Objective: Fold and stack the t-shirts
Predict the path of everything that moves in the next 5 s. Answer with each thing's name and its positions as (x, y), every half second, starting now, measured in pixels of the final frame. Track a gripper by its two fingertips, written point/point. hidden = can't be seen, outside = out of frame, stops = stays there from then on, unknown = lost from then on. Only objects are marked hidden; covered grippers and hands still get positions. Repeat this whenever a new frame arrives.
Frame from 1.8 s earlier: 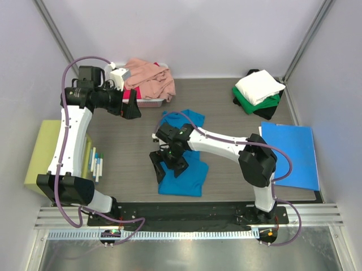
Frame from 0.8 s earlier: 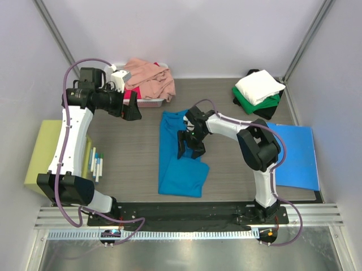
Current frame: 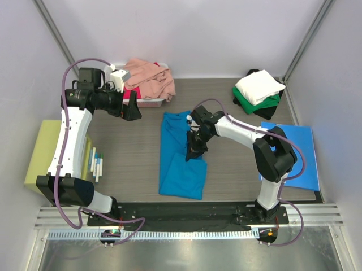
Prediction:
blue t-shirt: (182, 155) (181, 155) (181, 154) (180, 153) (177, 149) stops
robot's left gripper: (125, 110)/(141, 116) (125, 109)/(141, 115) (125, 109)/(141, 115) (124, 108)/(141, 114) (124, 109)/(141, 115) (134, 122)/(148, 127) (157, 145)/(169, 149) (163, 148)/(174, 150) (167, 149)/(172, 149) (165, 148)/(172, 149) (168, 148)/(170, 148)
robot's right gripper: (187, 161)/(188, 161) (174, 163)/(175, 163) (173, 157)/(174, 157) (181, 159)/(182, 159) (173, 151)/(180, 151) (174, 139)/(190, 139) (185, 146)/(199, 149) (186, 149)/(198, 153) (186, 150)/(198, 155) stops

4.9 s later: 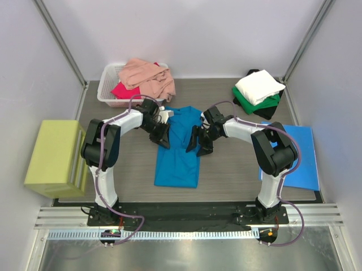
robot's left gripper: (168, 147)/(170, 148) (167, 148)/(169, 148) (159, 142)/(162, 142) (164, 146)/(171, 146) (165, 148)/(171, 148) (168, 149)/(172, 150) (168, 149)/(171, 150) (166, 148)/(169, 149) (166, 147)/(169, 148) (168, 150)/(168, 150) (165, 146)/(165, 146)

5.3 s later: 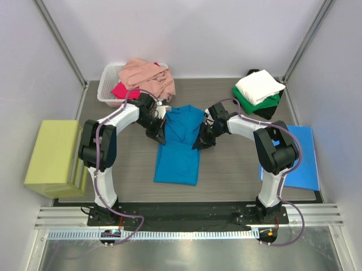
blue t-shirt: (179, 145) (179, 145) (182, 144) (182, 143) (182, 143) (182, 143) (182, 143) (182, 143) (182, 143) (182, 144) (181, 153)
robot's left gripper: (165, 144)/(165, 144) (165, 144)/(165, 144) (154, 142)/(167, 145) (155, 158)/(166, 165) (156, 170)/(167, 177) (158, 174)/(169, 178) (159, 177)/(169, 179) (161, 178)/(166, 179) (163, 177)/(163, 177) (162, 170)/(162, 170) (165, 187)/(165, 187)
robot's right gripper: (194, 148)/(195, 149) (192, 148)/(195, 150) (192, 139)/(205, 143) (201, 159)/(213, 163) (199, 175)/(208, 178) (196, 176)/(205, 179) (194, 176)/(201, 179) (194, 175)/(198, 177) (196, 176)/(196, 176) (196, 177)/(196, 177) (201, 185)/(202, 185)

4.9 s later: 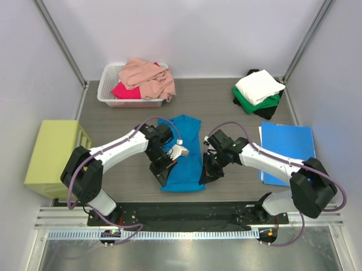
blue t-shirt: (182, 154) (180, 149) (179, 145) (177, 139) (176, 131) (178, 124) (180, 125) (182, 125) (183, 124) (186, 120) (187, 118)
robot's left gripper: (165, 185)/(165, 185) (165, 173)/(165, 173) (162, 153)/(162, 153) (160, 131)/(160, 131) (161, 126)/(161, 126) (160, 110)/(171, 112) (159, 126)/(172, 128) (156, 132)/(169, 134) (148, 126)/(161, 128) (148, 126)/(160, 128) (148, 129)/(160, 131)
robot's right gripper: (200, 183)/(201, 184) (195, 173)/(196, 173) (194, 142)/(195, 142) (191, 131)/(191, 132) (193, 124)/(193, 124) (193, 126)/(194, 126) (201, 127)/(210, 133) (187, 100)/(195, 109) (172, 111)/(177, 121) (179, 104)/(183, 115) (214, 97)/(221, 110)

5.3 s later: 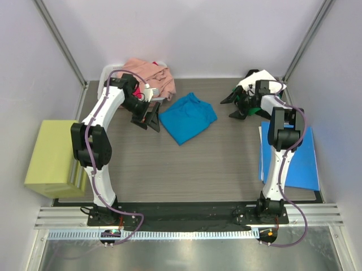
blue t-shirt: (187, 118) (187, 118) (181, 119) (176, 119) (175, 119) (199, 105) (244, 78) (250, 76) (252, 80) (250, 88) (250, 90)
robot's right gripper: (220, 104)/(229, 116) (198, 112)/(207, 122) (195, 122)/(199, 127) (186, 123)/(193, 130) (190, 132)/(190, 132) (199, 101)/(200, 101) (250, 78)/(250, 78) (266, 74)/(266, 74) (262, 87)/(262, 88) (261, 104)/(265, 112) (269, 76)/(277, 93)

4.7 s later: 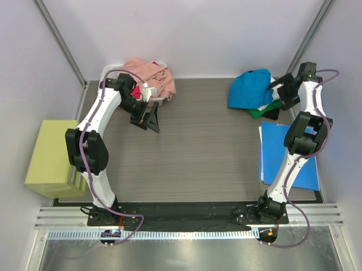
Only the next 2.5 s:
robot's left gripper: (148, 130)/(159, 131) (148, 130)/(159, 132) (146, 134)/(158, 136) (145, 129)/(157, 132) (139, 122)/(153, 126) (110, 129)/(118, 123)
robot's right gripper: (267, 91)/(276, 107) (251, 69)/(256, 85) (241, 71)/(241, 86) (236, 58)/(240, 71) (232, 81)/(245, 86) (230, 116)/(243, 121)

